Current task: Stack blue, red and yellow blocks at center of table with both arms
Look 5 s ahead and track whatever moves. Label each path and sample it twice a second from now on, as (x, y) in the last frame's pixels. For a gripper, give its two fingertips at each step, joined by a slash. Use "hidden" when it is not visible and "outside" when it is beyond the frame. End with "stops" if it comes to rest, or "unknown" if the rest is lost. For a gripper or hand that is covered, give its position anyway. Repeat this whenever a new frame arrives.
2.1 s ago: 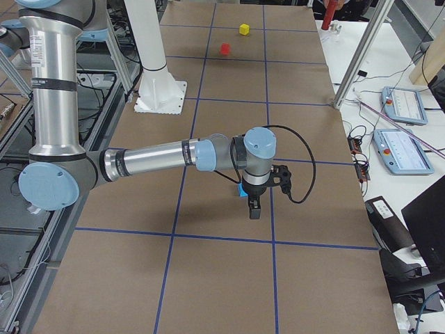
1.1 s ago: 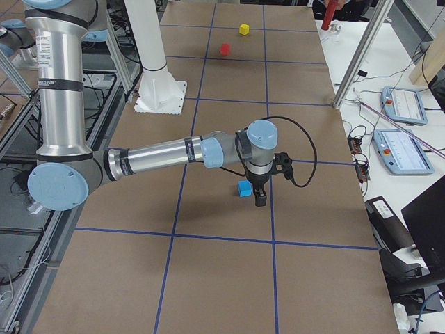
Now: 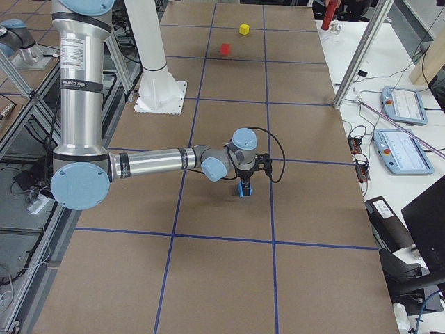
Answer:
blue block: (244, 189) (245, 187) (247, 183) (263, 157) (264, 130) (257, 112) (252, 97) stops
robot's left gripper: outside outside outside outside outside outside outside outside outside (257, 10)/(252, 15) (246, 31)/(242, 37)
robot's right gripper: (243, 176)/(245, 194) (241, 177)/(244, 193) (243, 177)/(245, 187) (260, 150)/(263, 159) (263, 121)/(264, 129) (258, 99)/(258, 106) (250, 93)/(250, 99) (250, 93)/(249, 100) (269, 86)/(268, 98) (289, 106)/(292, 120) (285, 145)/(293, 163)

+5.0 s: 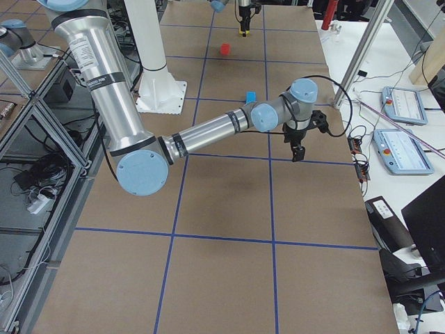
red block: (225, 49) (225, 49) (225, 49) (224, 49) (231, 54) (242, 63) (246, 75) (249, 86) (250, 89) stops
robot's left gripper: (247, 30)/(244, 36) (235, 40)/(230, 47) (229, 44)/(225, 50) (226, 47)/(224, 51) (229, 45)/(227, 49) (241, 56)/(241, 62) (249, 75)/(250, 81) (250, 85)/(250, 91) (253, 86)/(253, 92) stops
robot's right gripper: (287, 142)/(295, 160) (273, 161)/(282, 180) (272, 162)/(281, 181) (272, 163)/(281, 182) (270, 167)/(278, 186) (270, 171)/(276, 191) (269, 172)/(275, 193) (267, 176)/(273, 196) stops

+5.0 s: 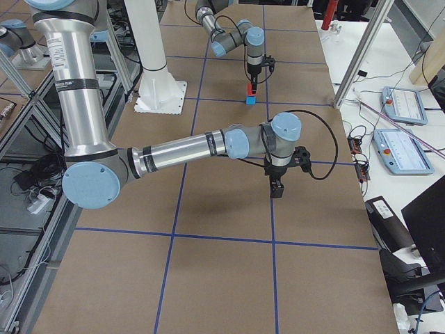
yellow block: hidden hidden hidden hidden hidden (244, 29) (244, 29) (244, 29) (244, 30) (247, 30) (259, 29)
robot's left gripper: (253, 87)/(253, 93) (253, 88)/(253, 94) (253, 85)/(253, 95) (256, 76)/(256, 86) (261, 46)/(257, 54) (257, 24)/(251, 30) (246, 22)/(238, 27) (244, 25)/(237, 29) (246, 27)/(240, 31) (247, 29)/(243, 31) (260, 26)/(258, 29)

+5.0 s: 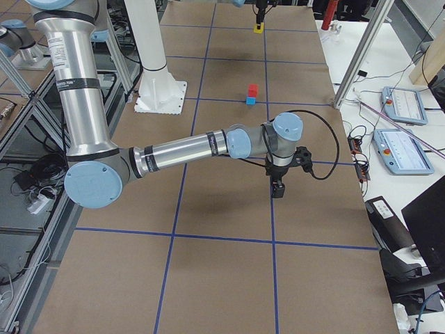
yellow block: (259, 28) (264, 40) (260, 58) (254, 75) (252, 82) stops
robot's left gripper: (259, 26)/(257, 29) (266, 37)/(266, 40) (260, 59)/(261, 64) (254, 75)/(254, 81) (251, 80)/(252, 86) (253, 81)/(252, 86) (253, 80)/(253, 86) (253, 81)/(253, 86) (253, 79)/(253, 87) (259, 65)/(258, 74) (262, 31)/(258, 38)

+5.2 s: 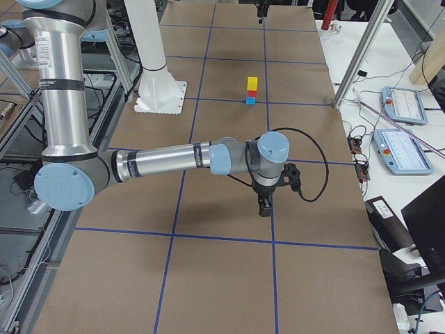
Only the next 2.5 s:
robot's left gripper: (264, 17)/(260, 23) outside/(252, 4) outside/(245, 1) outside stops
robot's right gripper: (257, 191)/(262, 214) (243, 211)/(246, 236) (245, 210)/(247, 236) (248, 207)/(250, 232) (250, 205)/(253, 230) (251, 204)/(253, 229)

